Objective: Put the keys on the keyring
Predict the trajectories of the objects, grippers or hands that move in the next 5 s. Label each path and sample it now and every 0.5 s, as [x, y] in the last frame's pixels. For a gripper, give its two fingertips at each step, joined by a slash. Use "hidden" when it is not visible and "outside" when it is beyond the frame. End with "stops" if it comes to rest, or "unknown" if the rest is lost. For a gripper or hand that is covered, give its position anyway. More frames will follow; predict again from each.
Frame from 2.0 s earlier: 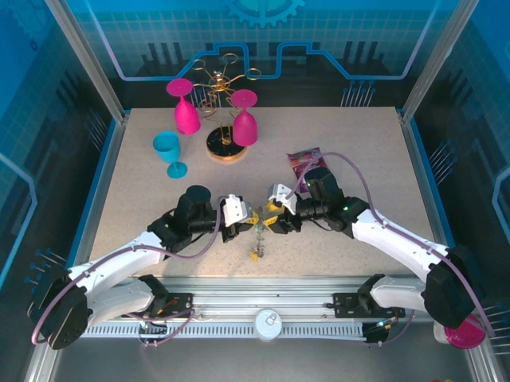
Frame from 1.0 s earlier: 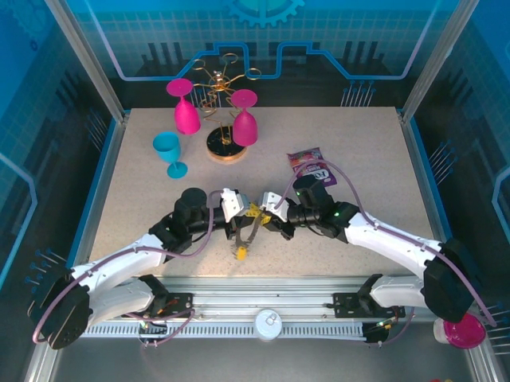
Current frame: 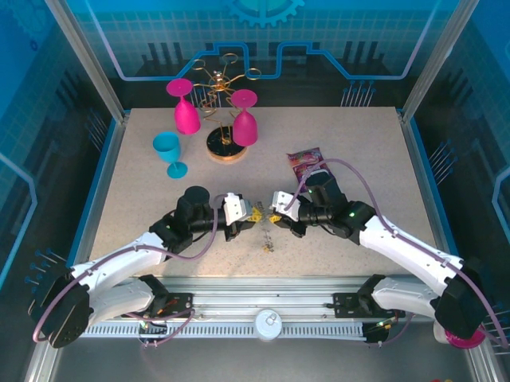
large metal keyring disc: [265, 227] [255, 231] [262, 229] [269, 222] [228, 234] [238, 228] [254, 227] [262, 228] stops
key with green tag: [265, 224] [257, 226] hidden [268, 227] [206, 246] [222, 242] [232, 239] stops
key with yellow tag: [266, 247] [247, 251] [267, 251] [286, 237] [251, 238] [259, 227] [269, 215] [273, 211] stops
robot's left gripper: [261, 216]/[261, 216] [262, 215]/[262, 216] [261, 216]/[261, 216] [244, 206]/[254, 226] [183, 174]/[210, 180] [182, 181]/[208, 180] [187, 186]/[213, 184] [189, 189]/[214, 187] [193, 195]/[218, 187] [197, 199]/[221, 191] [199, 206]/[220, 197]
robot's right gripper: [272, 218]/[272, 217] [269, 218]/[269, 217] [271, 213]/[271, 213] [271, 205]/[271, 205] [232, 215]/[232, 215] [252, 208]/[252, 207] [288, 229]/[288, 228] [296, 233]/[297, 221] [263, 197]/[266, 195] [267, 204]/[271, 202] [254, 202]/[258, 200]

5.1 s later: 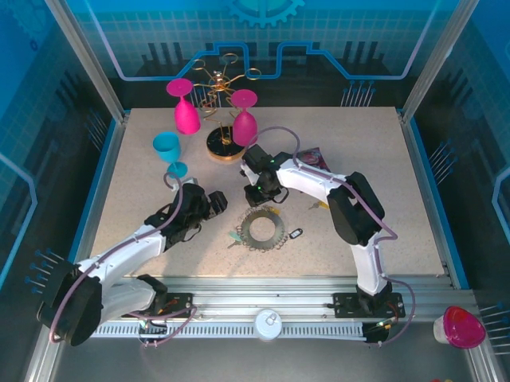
key with green tag: [234, 239] [234, 239] [234, 239] [234, 239] [235, 239] [240, 240] [244, 240] [247, 240] [253, 241] [255, 243] [249, 244]
key with black tag: [294, 234] [294, 234] [294, 234] [294, 234] [293, 233] [286, 228] [280, 222] [275, 215] [272, 212] stops
robot's left gripper: [200, 209]/[221, 199] [204, 212]/[223, 202] [204, 212]/[223, 202] [204, 212]/[222, 202] [204, 202]/[224, 195] [228, 200]/[240, 211] [248, 206]/[252, 214] [253, 208]/[254, 210] [254, 209]/[254, 209] [255, 222]/[257, 232] [245, 207]/[248, 216]

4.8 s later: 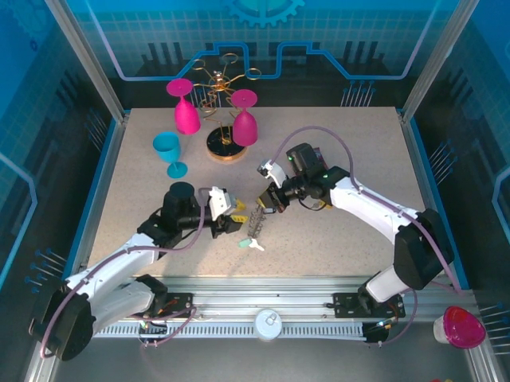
key with green tag: [250, 244] [246, 245] [249, 250] [252, 251] [254, 253] stops
key with black tag: [269, 211] [273, 218] [272, 220] [270, 220] [268, 220] [265, 222] [264, 221] [262, 221] [260, 222] stops
robot's left gripper: [246, 209]/[248, 218] [249, 205]/[251, 215] [252, 208]/[254, 217] [250, 203]/[253, 212] [254, 208]/[255, 216] [256, 213]/[256, 213] [256, 213]/[256, 213] [256, 210]/[256, 210] stops
robot's right gripper: [259, 200]/[259, 200] [258, 204]/[258, 204] [259, 206]/[259, 206] [259, 206]/[259, 206] [257, 207]/[258, 207] [256, 210]/[256, 210] [265, 203]/[268, 193] [263, 214]/[265, 207] [260, 213]/[261, 209] stops

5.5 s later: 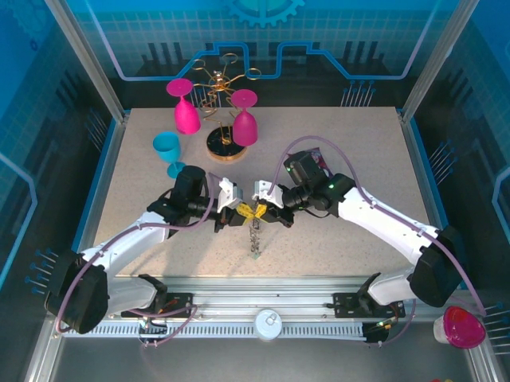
key with green tag: [256, 255] [251, 256] [256, 251] [260, 253] [260, 255] [258, 257] [256, 257] [253, 257] [255, 259] [259, 261] [266, 258]
robot's right gripper: [258, 216]/[258, 216] [266, 221]/[267, 214] [258, 213]/[259, 208] [258, 212]/[258, 212] [258, 214]/[258, 214] [265, 223]/[265, 214] [261, 216]/[261, 210] [260, 214]/[260, 214] [261, 217]/[261, 217] [260, 219]/[260, 219] [269, 217]/[271, 206]

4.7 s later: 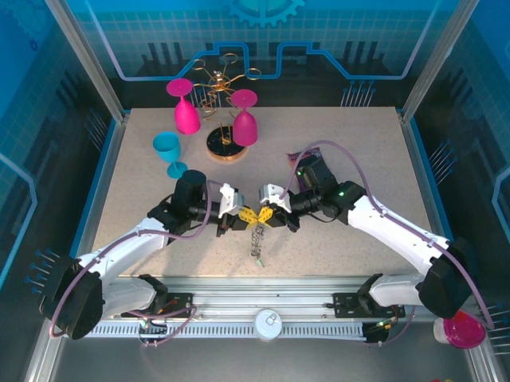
key with green tag: [260, 262] [269, 255] [269, 251] [262, 251] stops
key with yellow tag: hidden hidden hidden [321, 205] [321, 205] [320, 205] [319, 205] [312, 204] [285, 199] [288, 211] [292, 223]
robot's right gripper: [260, 220]/[260, 220] [282, 208]/[288, 197] [296, 200]/[304, 195] [305, 195]/[316, 194] [317, 198]/[327, 200] [316, 202]/[323, 204] [317, 203]/[320, 204] [318, 203]/[318, 203] [287, 193]/[287, 193] [292, 217]/[292, 216] [293, 222]/[296, 221]

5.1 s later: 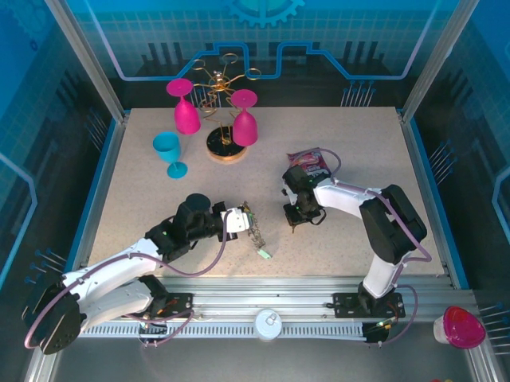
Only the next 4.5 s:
key with yellow tag: [292, 225] [292, 225] [292, 225] [292, 225] [290, 222] [283, 218] [274, 218] [265, 219] [263, 220] [261, 223]
robot's right gripper: [293, 222]/[297, 221] [294, 222]/[296, 221] [294, 222]/[296, 221] [294, 222]/[296, 221] [294, 222]/[295, 222] [286, 211]/[286, 211] [273, 219]/[273, 219] [264, 219]/[264, 218] [261, 217]/[261, 216] [260, 218]/[260, 218]

